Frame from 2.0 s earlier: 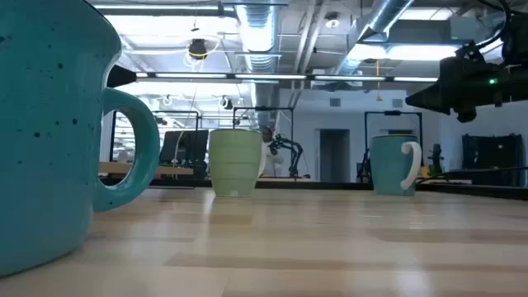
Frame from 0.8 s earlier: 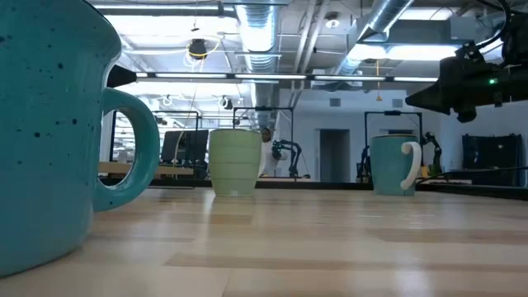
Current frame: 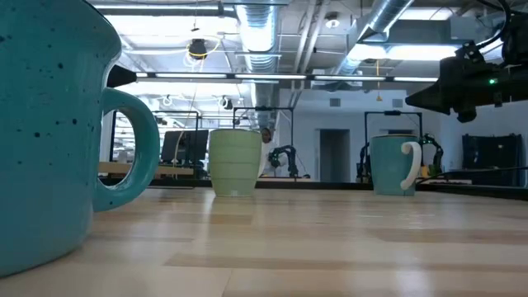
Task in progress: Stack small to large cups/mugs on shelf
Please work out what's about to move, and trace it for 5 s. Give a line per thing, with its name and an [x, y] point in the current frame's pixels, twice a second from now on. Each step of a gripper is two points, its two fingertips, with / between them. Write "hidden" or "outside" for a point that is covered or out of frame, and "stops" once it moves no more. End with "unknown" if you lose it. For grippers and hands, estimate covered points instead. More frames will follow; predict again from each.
robot's right gripper: [405, 103]/[407, 104] [405, 103]/[407, 104] [405, 103]/[407, 104] [405, 103]/[407, 104] [405, 103]/[407, 104] [405, 102]/[407, 103] [405, 100]/[406, 101] [405, 78]/[406, 80] [405, 78]/[406, 80] [404, 74]/[407, 83] [403, 73]/[407, 86]

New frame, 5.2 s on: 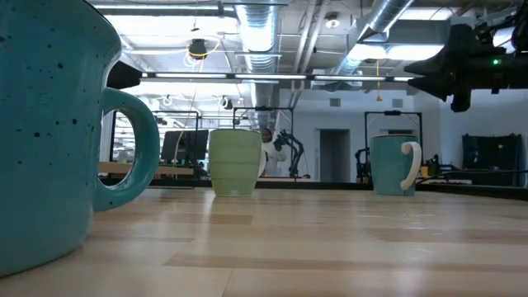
robot's left gripper: [139, 89]/[141, 84] [139, 88]/[141, 83] [139, 89]/[141, 85] [138, 90]/[140, 86] [138, 92]/[140, 87] [137, 98]/[139, 94] stops
robot's right gripper: [403, 70]/[407, 83] [404, 68]/[407, 82] [409, 28]/[411, 42] [364, 15]/[366, 30] [311, 28]/[314, 42] [283, 55]/[289, 68] [276, 78]/[282, 91] [275, 82]/[281, 94] [272, 61]/[274, 78] [282, 74]/[286, 88] [359, 116]/[377, 120]

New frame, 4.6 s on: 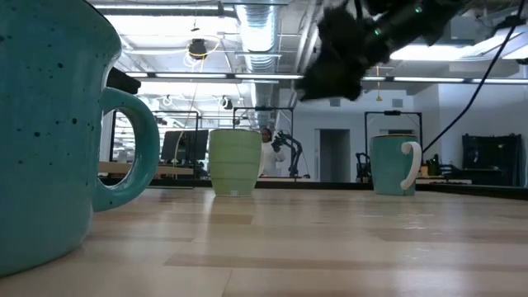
small teal mug with white handle: [394, 165] [394, 165] [394, 165] [394, 165] [394, 165] [394, 165] [394, 165] [391, 165] [380, 160] [345, 131] [297, 85]
robot's right gripper: [298, 96]/[304, 106] [371, 118]/[390, 122] [379, 140]/[401, 143] [383, 140]/[406, 144] [393, 134]/[416, 137] [397, 150]/[419, 149] [398, 157]/[419, 155] [405, 157]/[413, 156] [406, 156]/[411, 155] [360, 116]/[364, 116] [312, 71]/[316, 73]

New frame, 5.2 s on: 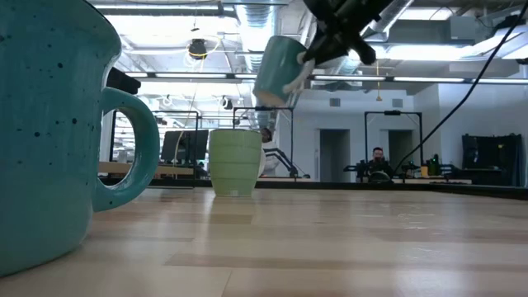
small teal mug with white handle: [281, 71] [248, 59] [187, 68] [183, 82] [176, 90] [167, 93] [160, 110] [153, 126] [140, 127] [140, 128] [144, 130]
robot's left gripper: [136, 100]/[139, 97] [136, 100]/[139, 97] [137, 100]/[139, 97] [139, 95]/[137, 90] [127, 87]/[121, 78] [128, 86]/[121, 78] [128, 87]/[122, 78] stops
robot's right gripper: [302, 61]/[305, 63] [270, 52]/[273, 56] [213, 57]/[217, 60] [203, 72]/[206, 74] [203, 70]/[206, 72] [193, 75]/[196, 78] [184, 92]/[188, 94] [175, 102]/[178, 104] [158, 105]/[162, 108] [167, 111]/[170, 113] [166, 112]/[170, 114]

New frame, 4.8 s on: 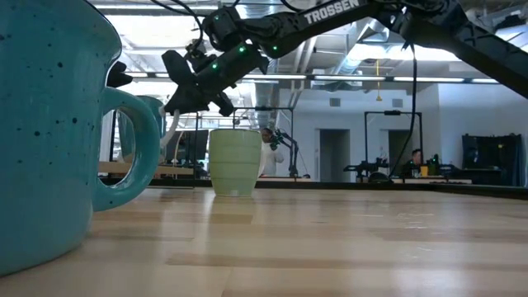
robot's right gripper: [166, 112]/[169, 114] [166, 113]/[170, 115] [168, 119]/[171, 121] [171, 125]/[174, 126] [173, 128]/[176, 129] [172, 129]/[177, 131] [171, 127]/[176, 129] [171, 127]/[176, 129] [170, 126]/[176, 128] [169, 124]/[174, 125] [168, 122]/[175, 124]

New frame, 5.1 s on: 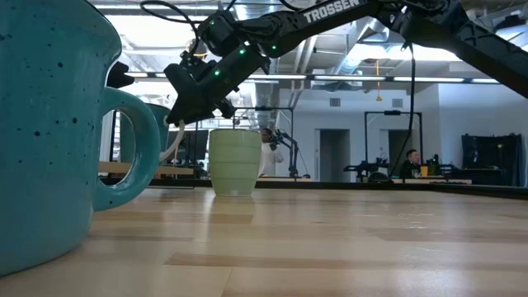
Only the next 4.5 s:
robot's right gripper: [167, 121]/[175, 125] [166, 118]/[177, 121] [186, 137]/[196, 138] [200, 94]/[210, 96] [224, 89]/[233, 92] [187, 51]/[197, 59] [162, 56]/[176, 65] [187, 103]/[201, 109] [230, 115]/[240, 117] [230, 116]/[238, 120]

